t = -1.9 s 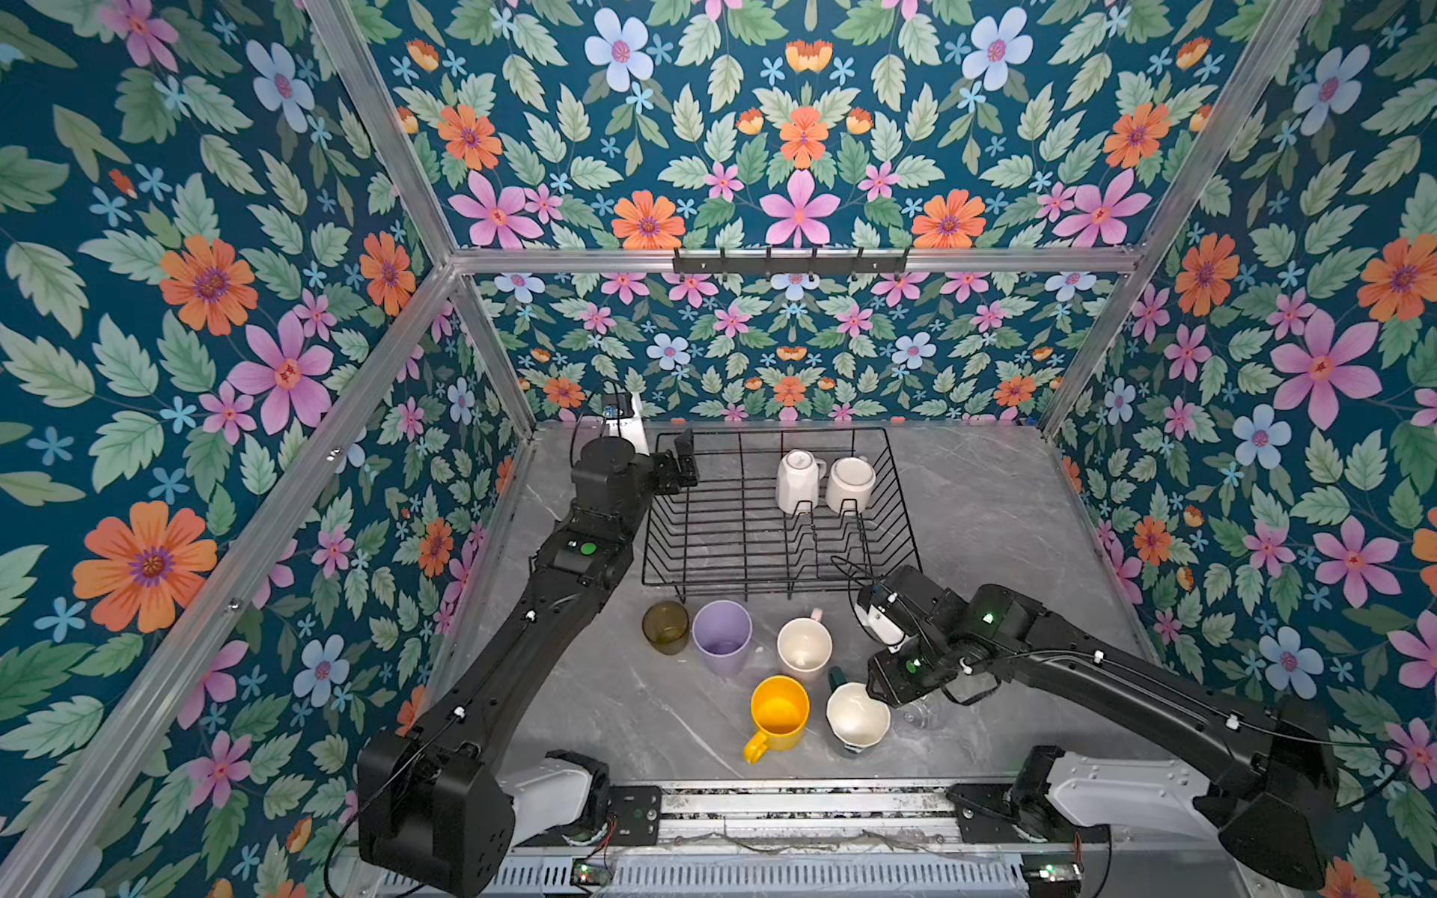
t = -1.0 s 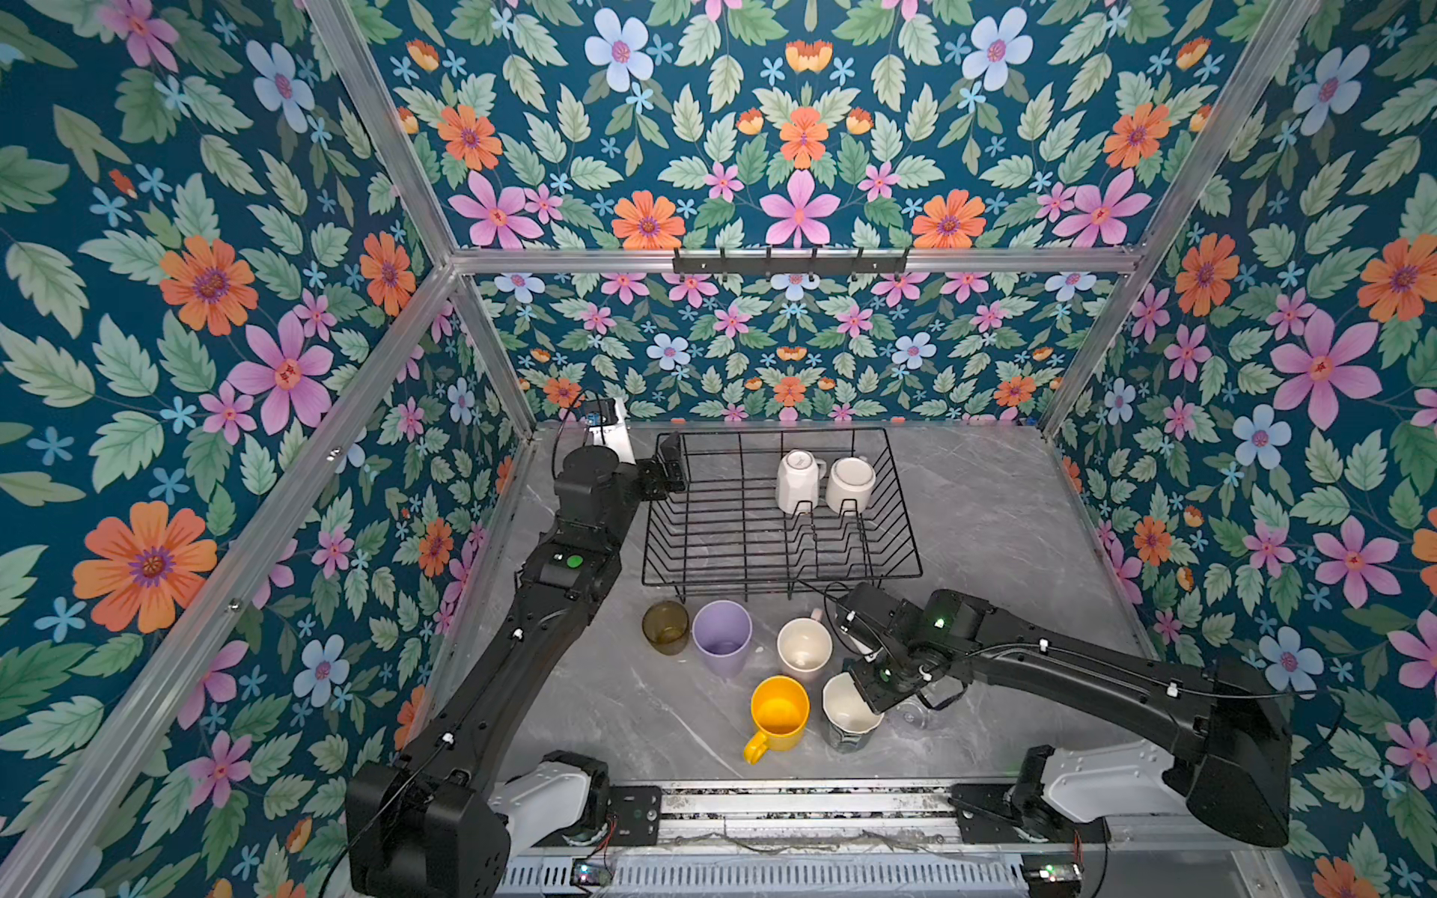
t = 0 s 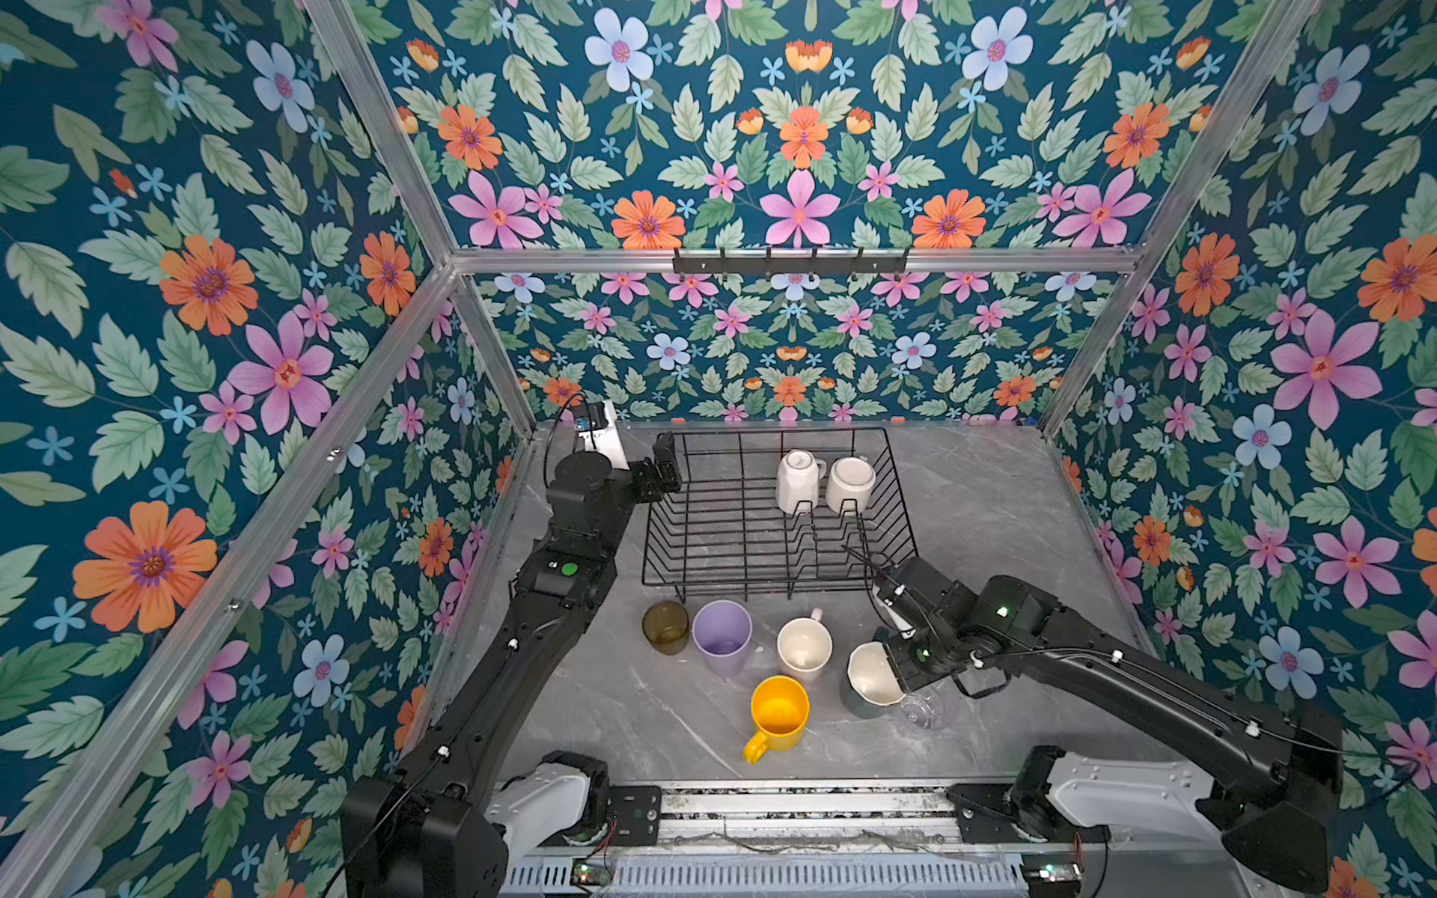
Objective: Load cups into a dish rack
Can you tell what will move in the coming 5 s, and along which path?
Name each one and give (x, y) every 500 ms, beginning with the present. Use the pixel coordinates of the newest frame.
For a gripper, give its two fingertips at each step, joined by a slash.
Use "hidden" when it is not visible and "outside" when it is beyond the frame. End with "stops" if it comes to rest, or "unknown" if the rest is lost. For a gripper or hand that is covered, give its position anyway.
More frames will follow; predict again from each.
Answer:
dark green mug: (873, 678) (896, 615) (850, 541) (819, 500) (800, 495) (784, 501) (765, 502) (746, 501) stops
robot's left gripper: (609, 442)/(670, 436) (612, 444)/(671, 437) (675, 451)/(709, 457) (718, 460)/(720, 488) (729, 471)/(725, 505) (737, 480)/(729, 518) (741, 486)/(732, 528) (745, 488)/(735, 532) (746, 490)/(736, 531) stops
robot's right gripper: (896, 664)/(897, 664) (925, 609)/(927, 608) (885, 530)/(886, 530) (856, 491)/(857, 491) (839, 480)/(839, 480) (820, 477)/(820, 476) (800, 477)/(800, 476) (779, 473)/(779, 472) (766, 475)/(766, 474) stops

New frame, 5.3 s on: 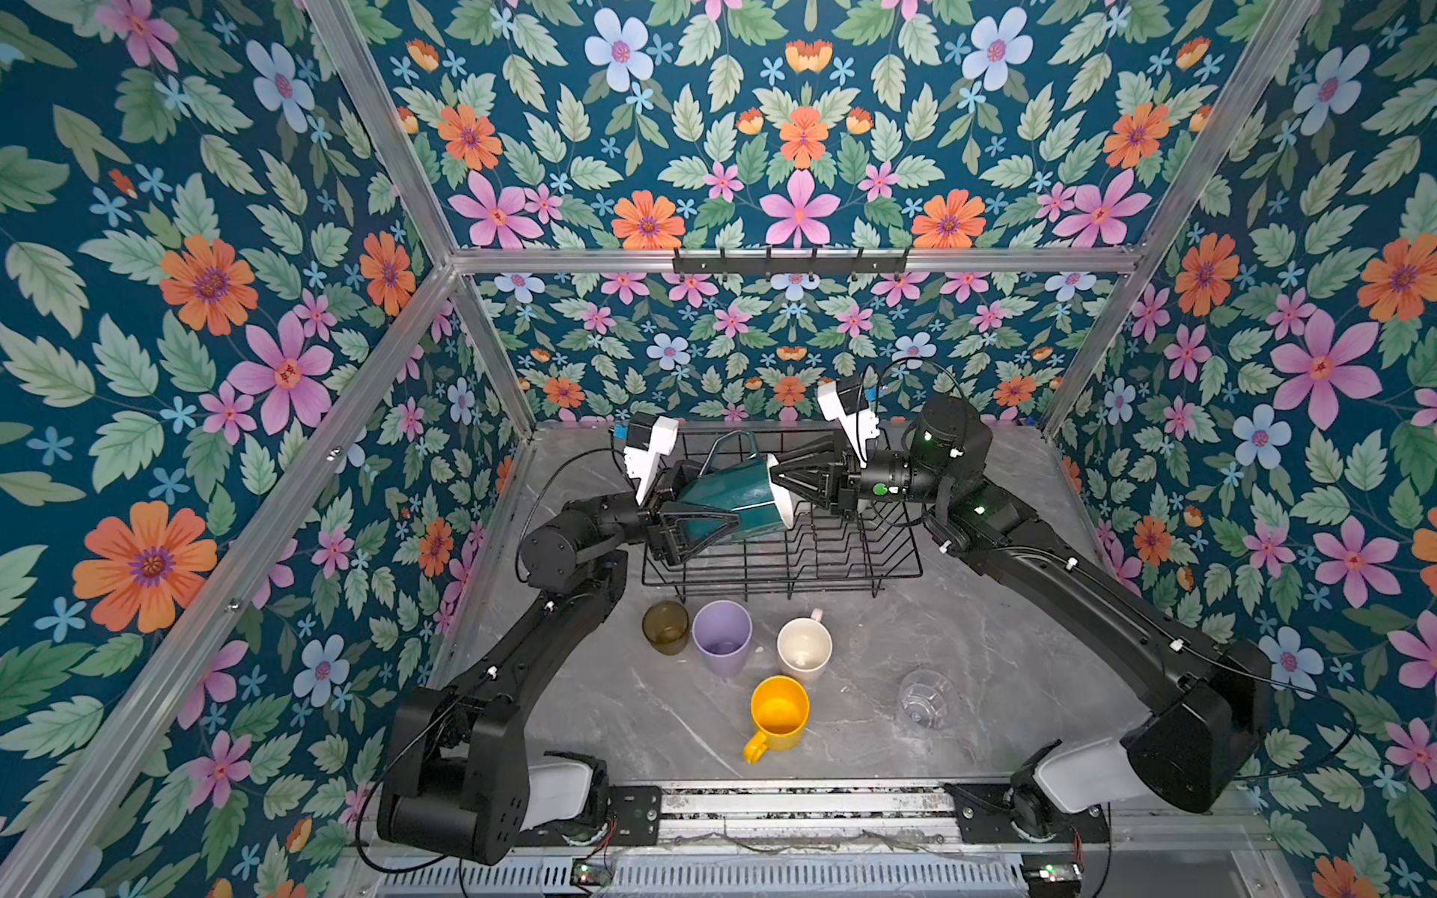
dark green mug: (736, 496) (736, 489) (734, 440) (763, 451) (786, 478) (793, 501) (800, 519) (804, 531) stops
robot's left gripper: (747, 481)/(738, 516) (743, 471)/(738, 508) (730, 428)/(749, 448) (743, 444)/(781, 464) (762, 464)/(795, 497) (778, 480)/(799, 520) (791, 495)/(806, 535) (797, 513)/(810, 552) (797, 520)/(810, 558) (798, 518)/(813, 558) (800, 507)/(818, 554)
robot's right gripper: (769, 469)/(770, 461) (793, 461)/(806, 441) (870, 469)/(909, 461) (899, 495)/(949, 494) (909, 512)/(959, 514) (908, 522)/(956, 524) stops

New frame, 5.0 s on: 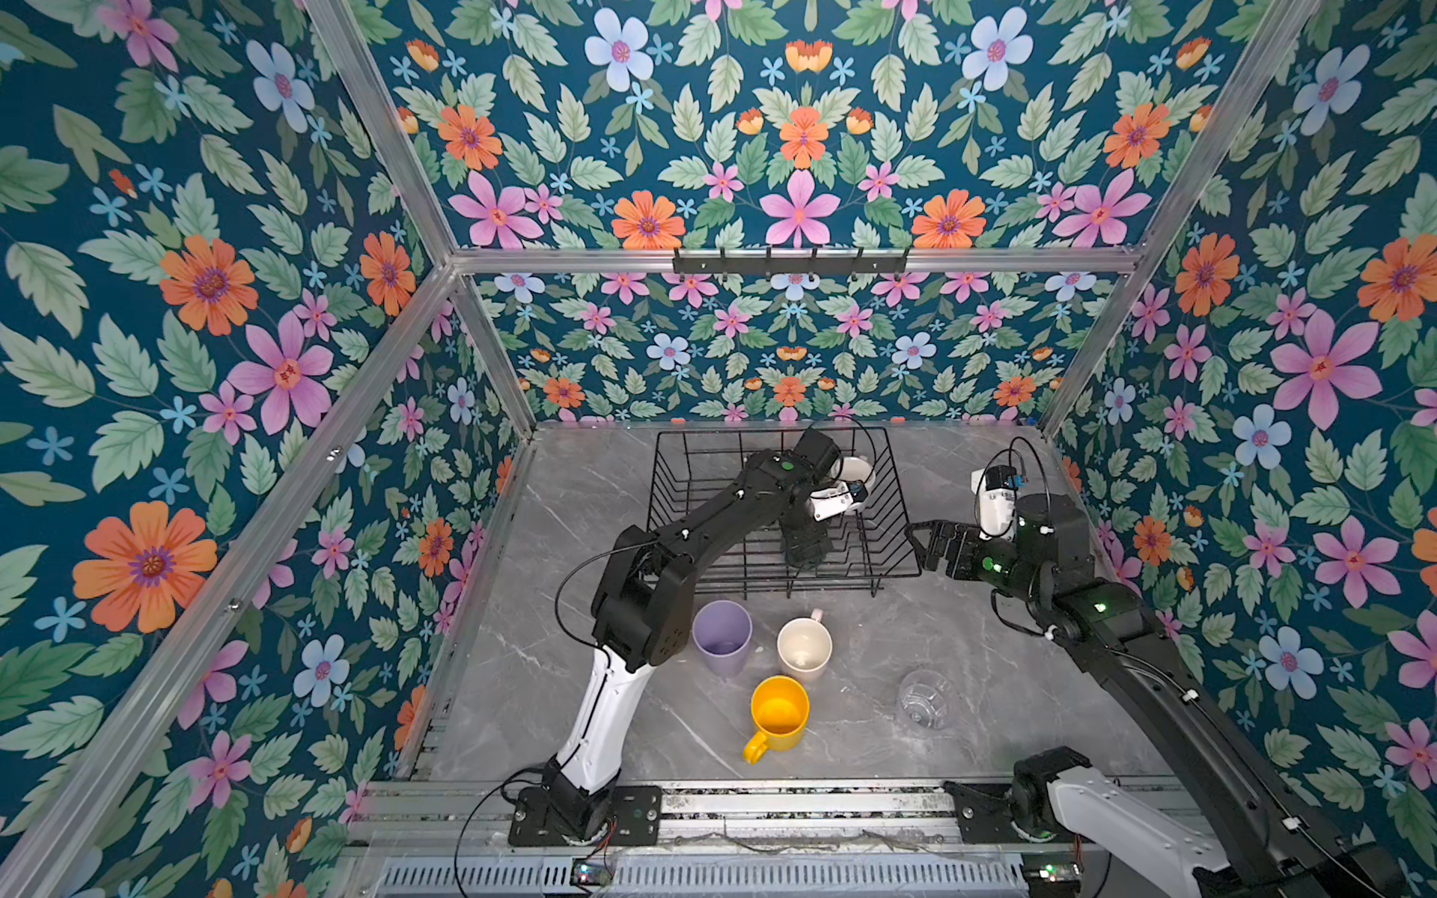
pale pink mug: (804, 647) (804, 647) (804, 647) (804, 647) (804, 647) (804, 647) (817, 643) (848, 626) (872, 592) (839, 527) (805, 509)
robot's left gripper: (799, 508)/(818, 555) (795, 470)/(821, 520) (663, 434)/(722, 453) (605, 456)/(669, 453) (599, 462)/(662, 458) (592, 462)/(657, 457) (590, 462)/(655, 457) (586, 465)/(651, 458) (602, 462)/(660, 452) (679, 464)/(719, 473) (718, 477)/(738, 505)
robot's right gripper: (907, 528)/(953, 532) (911, 520)/(957, 524) (855, 541)/(895, 534) (830, 621)/(860, 611) (821, 636)/(850, 628) (817, 639)/(837, 633) (823, 635)/(828, 633) (841, 628)/(843, 627) (899, 588)/(901, 588) (862, 520)/(863, 519) (826, 495)/(827, 494)

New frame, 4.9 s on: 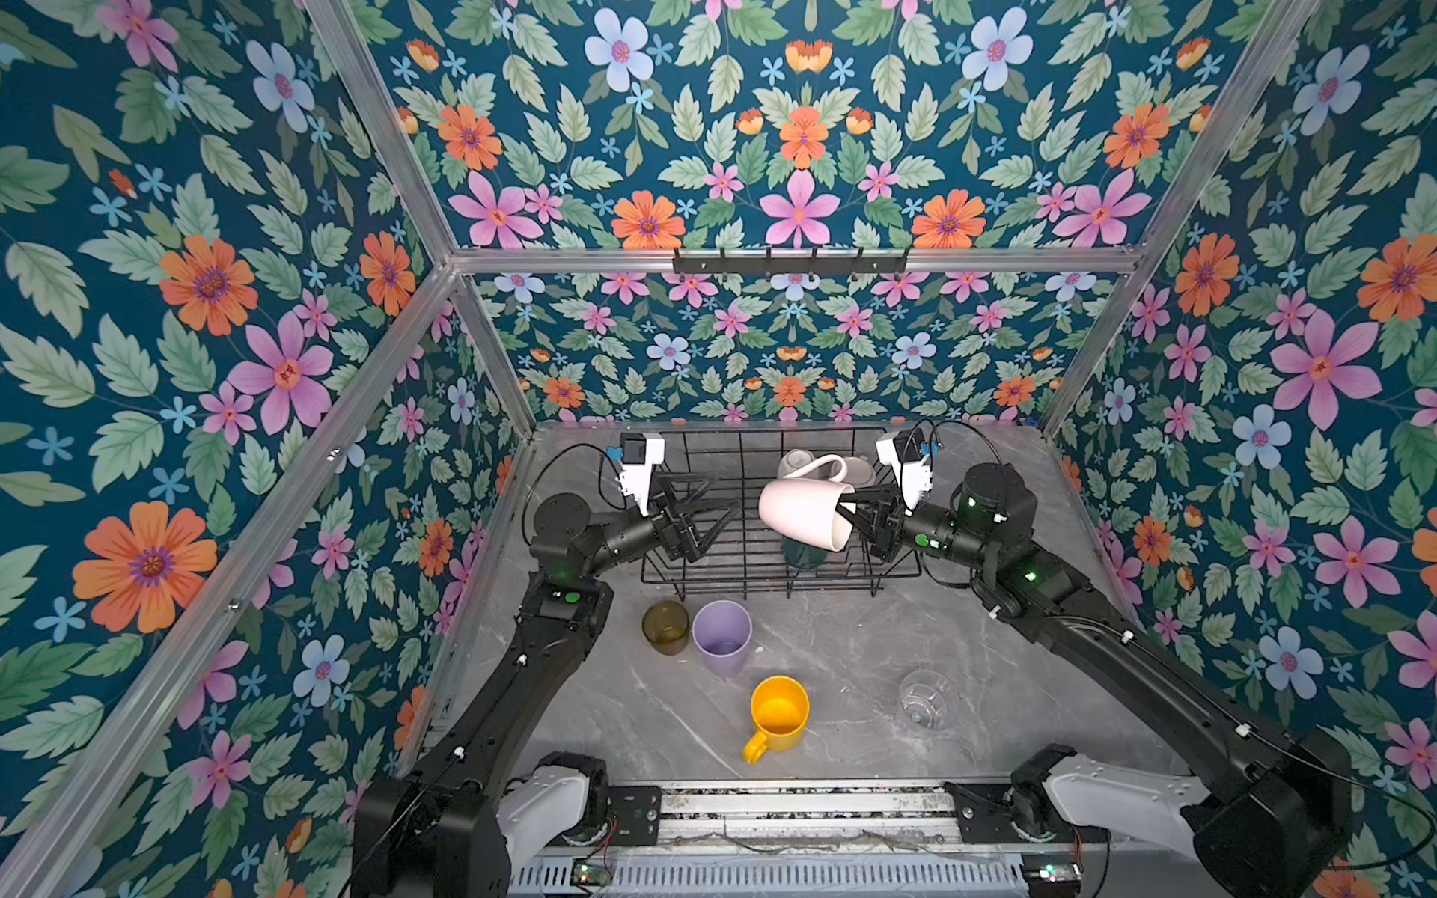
pale pink mug: (808, 510) (783, 508) (761, 508) (743, 510) (725, 512) (724, 510) (723, 508) (727, 504) stops
robot's left gripper: (714, 476)/(737, 501) (732, 482)/(737, 519) (736, 485)/(731, 526) (736, 487)/(730, 530) (737, 488)/(729, 531) (738, 491)/(730, 535) (737, 493)/(731, 527) (739, 484)/(732, 517) stops
robot's right gripper: (831, 496)/(832, 495) (802, 490)/(802, 488) (778, 491)/(778, 489) (755, 492)/(756, 490) (744, 490)/(745, 488) (739, 492)/(739, 490) (737, 491)/(737, 489) (741, 485)/(741, 481) stops

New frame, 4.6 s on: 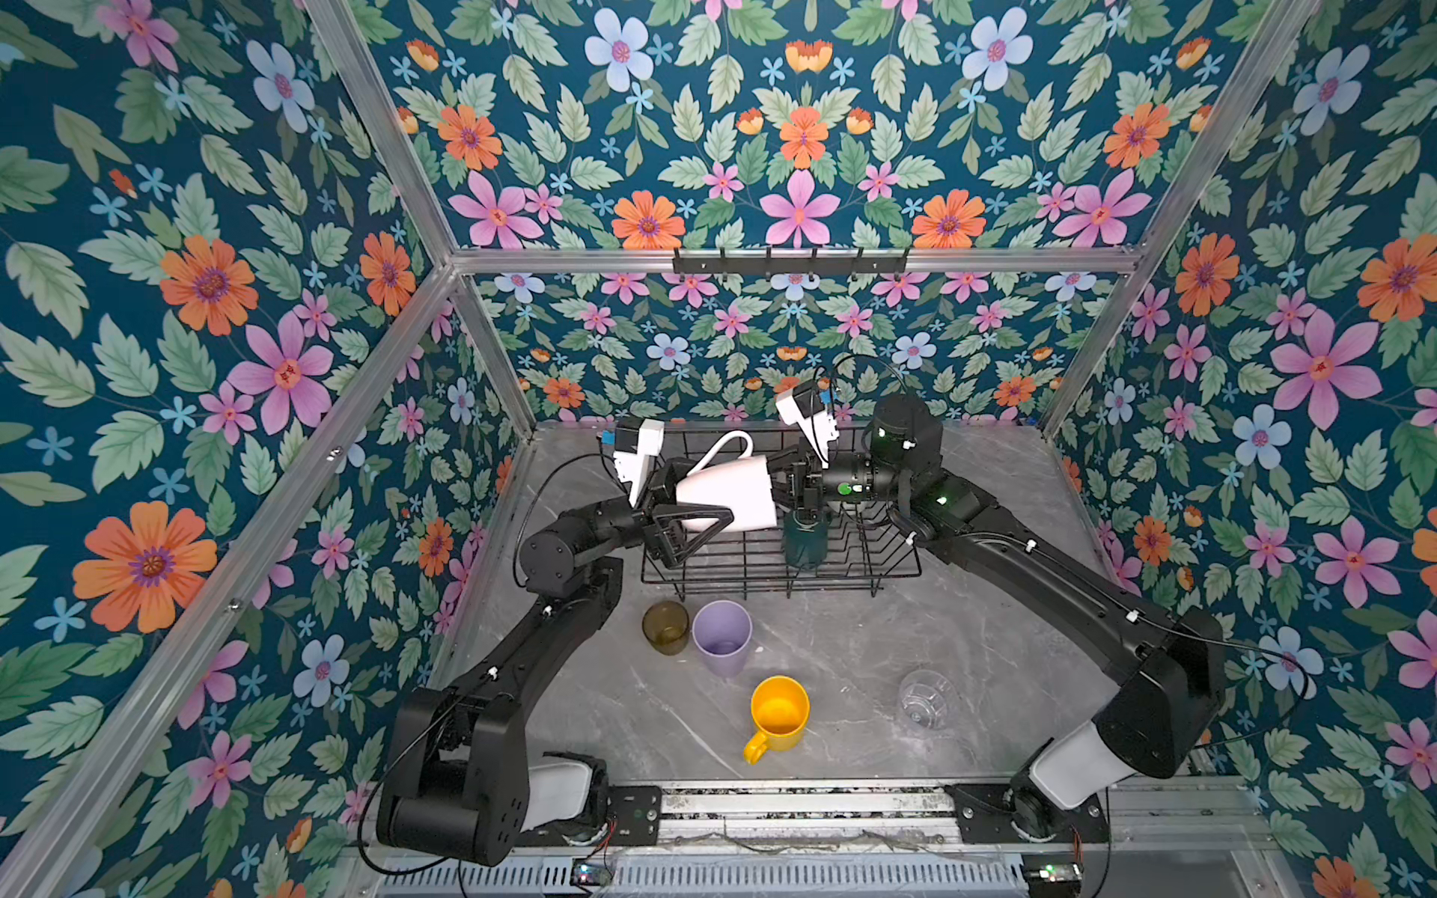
pale pink mug: (727, 494) (729, 495) (731, 496) (732, 496) (732, 494) (741, 501) (743, 492) (732, 438) (711, 435) (703, 461) (707, 477)
robot's left gripper: (741, 475)/(733, 516) (741, 476)/(735, 514) (746, 481)/(739, 521) (749, 482)/(743, 512) (749, 480)/(743, 510) (756, 483)/(749, 513) (750, 472)/(754, 506) (722, 427)/(751, 445) (690, 430)/(730, 436) (689, 457)/(730, 467) (693, 470)/(732, 482)
robot's right gripper: (736, 476)/(736, 474) (733, 477)/(734, 475) (734, 481)/(735, 479) (737, 481)/(738, 480) (737, 480)/(738, 478) (734, 487)/(739, 477) (753, 483)/(766, 466) (820, 485)/(856, 471) (842, 496)/(887, 488) (847, 512)/(892, 504) (848, 526)/(893, 517)

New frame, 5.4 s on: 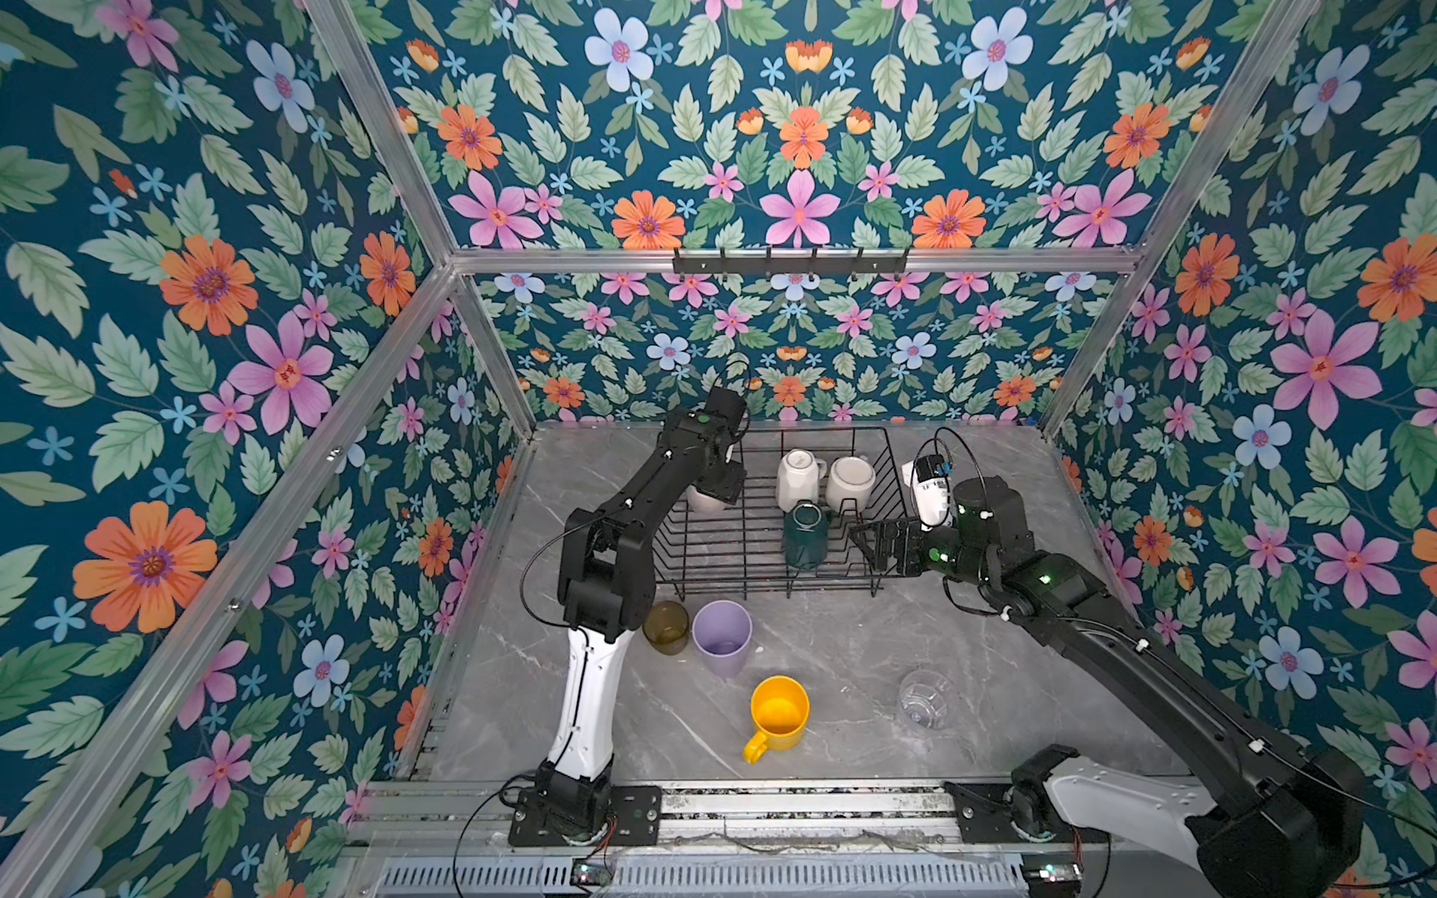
robot's left gripper: (692, 481)/(729, 494) (691, 487)/(727, 500) (689, 482)/(729, 496) (684, 477)/(730, 492) (680, 450)/(730, 463) (649, 462)/(707, 470) (647, 556)/(687, 558) (675, 609)/(712, 612) (685, 615)/(718, 618) (694, 620)/(718, 623) (703, 620)/(706, 620)

